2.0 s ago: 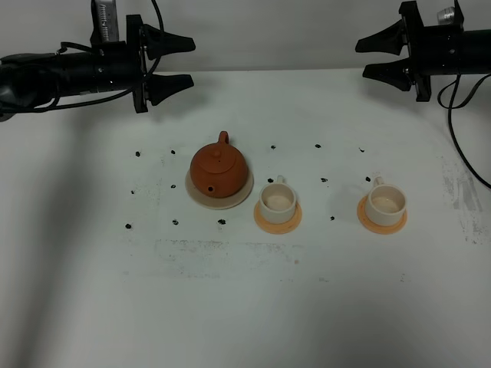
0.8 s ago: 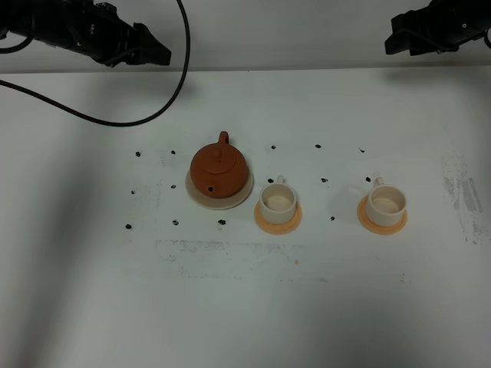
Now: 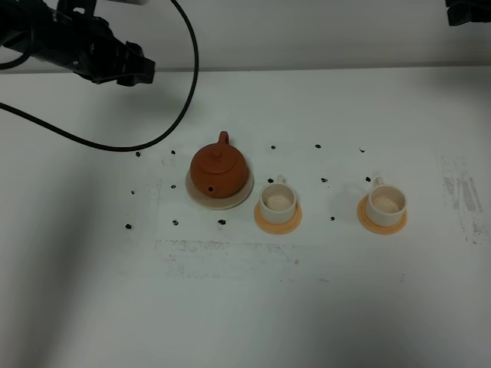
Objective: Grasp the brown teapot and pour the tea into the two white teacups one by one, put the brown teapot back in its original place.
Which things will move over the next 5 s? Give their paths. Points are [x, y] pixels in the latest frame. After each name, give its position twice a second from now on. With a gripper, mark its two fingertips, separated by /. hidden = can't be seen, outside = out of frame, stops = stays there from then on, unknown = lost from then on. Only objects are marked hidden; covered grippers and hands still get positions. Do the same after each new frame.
left gripper: [153, 74]/[135, 81] [177, 84]/[157, 92] [201, 95]/[179, 103] [215, 108]/[193, 115] [218, 116]/[195, 123] [221, 111]/[199, 118] [227, 99]/[206, 105] [231, 100]/[210, 108] [249, 99]/[234, 107] [255, 115]/[240, 125] [254, 129]/[238, 136]

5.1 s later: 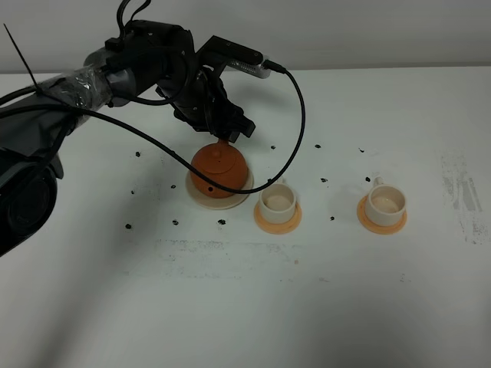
left gripper: [253, 131]/[237, 138] [249, 132]/[233, 138] [243, 131]/[227, 135] [237, 133]/[221, 135] [231, 136]/[215, 136] [232, 137]/[214, 136] [236, 134]/[216, 133] [226, 119]/[206, 119] [225, 108]/[204, 112] [224, 116]/[207, 122] [222, 124]/[209, 131]

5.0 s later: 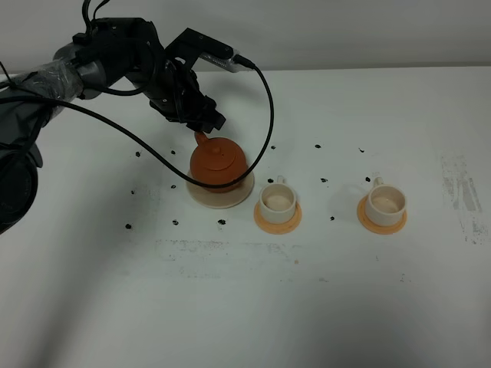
left gripper: [222, 124]/[209, 130] [219, 128]/[206, 135] [217, 132]/[204, 138] [214, 133]/[201, 140] [208, 134]/[195, 142] [203, 134]/[190, 143] [199, 133]/[187, 143] [185, 128]/[170, 134] [153, 117]/[131, 111] [133, 130]/[122, 122] [140, 143]/[137, 131]

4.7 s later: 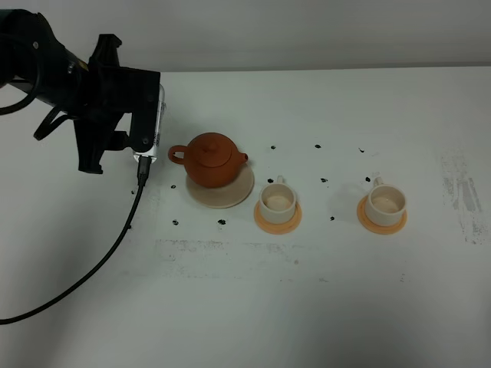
left gripper: [129, 143]/[127, 136] [149, 142]/[144, 127] [160, 150]/[158, 131] [169, 156]/[172, 138] [174, 156]/[178, 140] [176, 158]/[181, 142] [178, 162]/[183, 146] [180, 162]/[184, 150] [181, 158]/[183, 153] [183, 157]/[184, 152] [188, 155]/[190, 151]

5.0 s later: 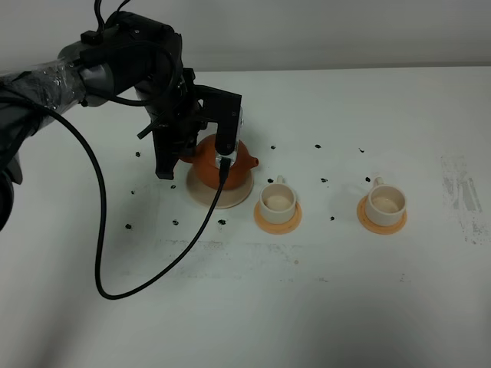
brown teapot: [221, 161] [225, 145] [231, 146] [236, 151] [237, 153] [234, 158] [230, 161] [234, 160] [240, 158] [242, 156] [243, 153]
left gripper: [189, 155]/[191, 150] [192, 136]/[194, 132] [199, 135]/[201, 130] [206, 137]/[208, 133] [208, 138]/[211, 133] [205, 141]/[207, 136] [202, 143]/[205, 139] [207, 141]/[210, 137] [216, 137]/[218, 133] [219, 133]/[221, 129] [222, 129]/[224, 125]

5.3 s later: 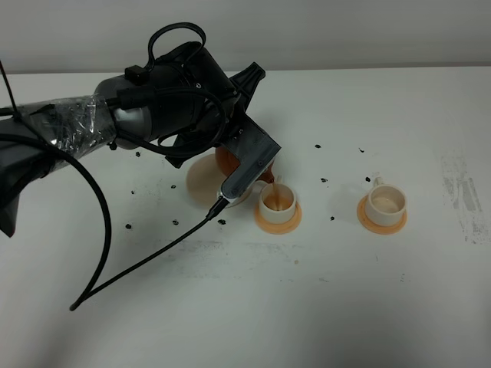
brown teapot: [244, 152] [244, 152] [245, 152] [246, 151] [248, 149] [250, 147] [250, 147] [250, 147] [252, 146] [253, 146] [255, 152]
left gripper: [223, 127]/[226, 122] [225, 126]/[227, 121] [226, 125]/[229, 121] [229, 124]/[231, 119] [232, 121]/[234, 117] [235, 119]/[237, 114] [235, 118]/[238, 114] [237, 117]/[239, 113] [239, 117]/[241, 112] [239, 117]/[242, 112] [239, 123]/[241, 119]

